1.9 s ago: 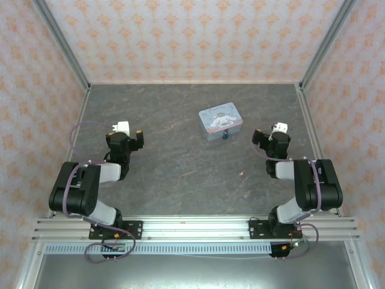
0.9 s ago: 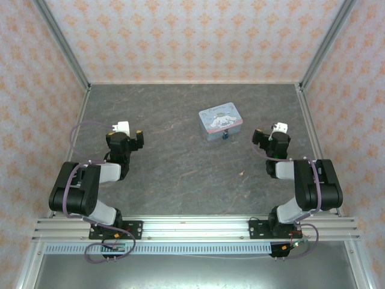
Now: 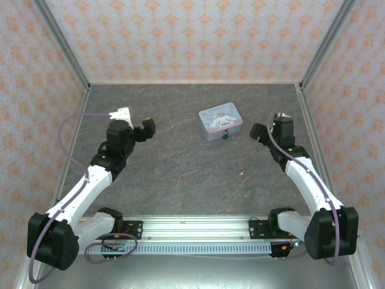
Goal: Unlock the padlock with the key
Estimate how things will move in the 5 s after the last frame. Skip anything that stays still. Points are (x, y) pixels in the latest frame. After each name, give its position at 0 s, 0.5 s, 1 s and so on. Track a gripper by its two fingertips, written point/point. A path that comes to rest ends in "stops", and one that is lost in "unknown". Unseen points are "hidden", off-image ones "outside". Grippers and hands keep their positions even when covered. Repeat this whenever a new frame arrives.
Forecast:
small metal key: (242, 173) (242, 173) hidden hidden (230, 158) hidden hidden hidden (220, 173) hidden hidden
robot's left gripper: (128, 123)/(149, 119) (167, 150)/(187, 148) (171, 148)/(191, 148) (170, 148)/(190, 147) (167, 145)/(187, 144) (178, 139)/(193, 143) (179, 140)/(192, 143) (170, 138)/(183, 141) stops
robot's right gripper: (257, 129)/(275, 136) (243, 167)/(253, 172) (240, 170)/(246, 173) (242, 173)/(244, 174) (240, 167)/(240, 167) (220, 153)/(220, 153) (216, 160)/(216, 160) (222, 172)/(225, 169) (222, 169)/(229, 165) (222, 173)/(228, 170) (222, 173)/(226, 171)

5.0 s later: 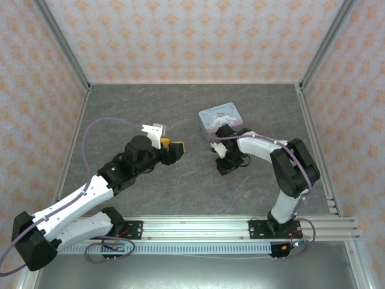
small metal key: hidden (219, 170) (202, 146) (197, 144) (196, 146) (194, 146) (194, 146) (193, 145) (193, 144) (202, 143) (220, 143)
robot's left gripper: (169, 140)/(182, 143) (169, 140)/(182, 143) (187, 139)/(193, 141) (193, 138)/(198, 139) (196, 138)/(196, 138) (194, 137)/(194, 137) (194, 138)/(194, 138) (194, 138)/(194, 138) (194, 137)/(194, 137) (187, 133)/(196, 135) (182, 127)/(196, 124)
robot's right gripper: (222, 173)/(225, 171) (220, 169)/(220, 169) (205, 148)/(205, 148) (200, 146)/(200, 146) (198, 147)/(198, 147) (199, 147)/(203, 142) (194, 150)/(196, 148) (195, 148)/(195, 147) (195, 146)/(195, 146) (201, 146)/(201, 146) (223, 147)/(223, 147)

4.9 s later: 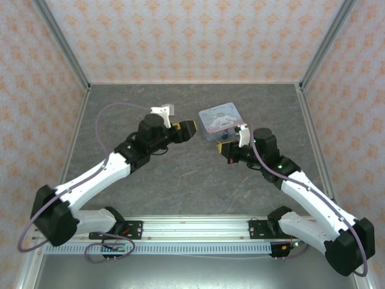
light blue cartoon tin box: (221, 121) (221, 121) (220, 122) (218, 123) (202, 133) (186, 138) (182, 139) stops
small teal padlock: (226, 135) (226, 135) (225, 136) (221, 138) (204, 148) (182, 154) (175, 155) (175, 155) hidden hidden hidden
small metal key: (217, 142) (232, 147) (233, 150) (233, 151) (229, 152) (217, 150) (198, 144) (186, 137) stops
robot's left gripper: (181, 126)/(194, 124) (196, 127)/(210, 122) (199, 134)/(213, 128) (192, 138)/(206, 132) (175, 148)/(189, 141) (154, 151)/(167, 142) (146, 148)/(161, 142) (160, 156)/(176, 158) (168, 155)/(181, 157) (172, 153)/(181, 155) (173, 154)/(182, 156)
robot's right gripper: (220, 146)/(220, 146) (234, 150)/(234, 150) (235, 154)/(235, 154) (236, 155)/(236, 155) (232, 155)/(232, 155) (220, 154)/(220, 154) (201, 146)/(201, 146) (189, 140)/(189, 140) stops

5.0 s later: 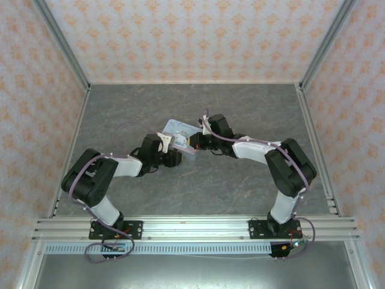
small metal key: (187, 138) (187, 138) (193, 142) (197, 149) (195, 163) (191, 160) (190, 159) stops
robot's left gripper: (173, 154)/(181, 156) (177, 154)/(181, 155) (178, 153)/(181, 154) (177, 155)/(180, 154) (181, 153)/(183, 151) stops
robot's right gripper: (189, 142)/(189, 142) (189, 142)/(189, 142) (191, 140)/(191, 140) (203, 155)/(203, 155) (197, 165)/(197, 165) (193, 162)/(193, 162) (192, 161)/(192, 161) stops

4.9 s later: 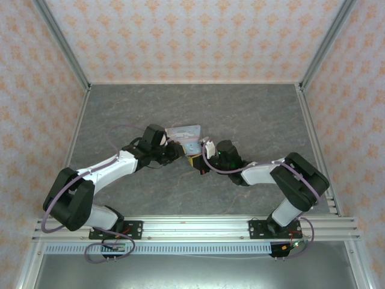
small teal padlock: (182, 149) (182, 150) (182, 150) (182, 151) (185, 153) (187, 156) (187, 157) (185, 156) stops
robot's left gripper: (182, 154)/(184, 153) (183, 155)/(185, 153) (183, 156)/(185, 154) (183, 155)/(185, 154) (186, 158)/(188, 156) (184, 161)/(191, 157) (173, 161)/(182, 154) (176, 158)/(180, 151) (181, 160)/(184, 154) (184, 159)/(186, 155) (184, 157)/(185, 155)

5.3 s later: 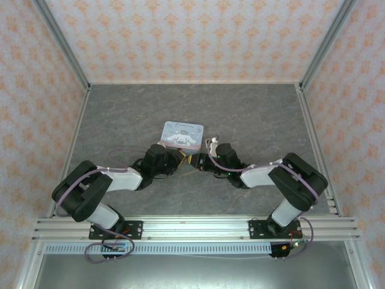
robot's left gripper: (183, 158)/(184, 156) (183, 158)/(184, 156) (184, 157)/(186, 155) (186, 156)/(187, 153) (186, 155)/(188, 153) (186, 156)/(188, 154) (186, 156)/(187, 154) (186, 155)/(187, 153) (183, 157)/(187, 152) (163, 154)/(171, 143) (158, 153)/(167, 141)
robot's right gripper: (189, 159)/(192, 159) (202, 158)/(207, 154) (201, 168)/(204, 161) (196, 166)/(197, 160) (191, 162)/(192, 157) (190, 160)/(190, 155) (189, 157)/(189, 157) (189, 156)/(189, 156) (192, 159)/(192, 159) stops

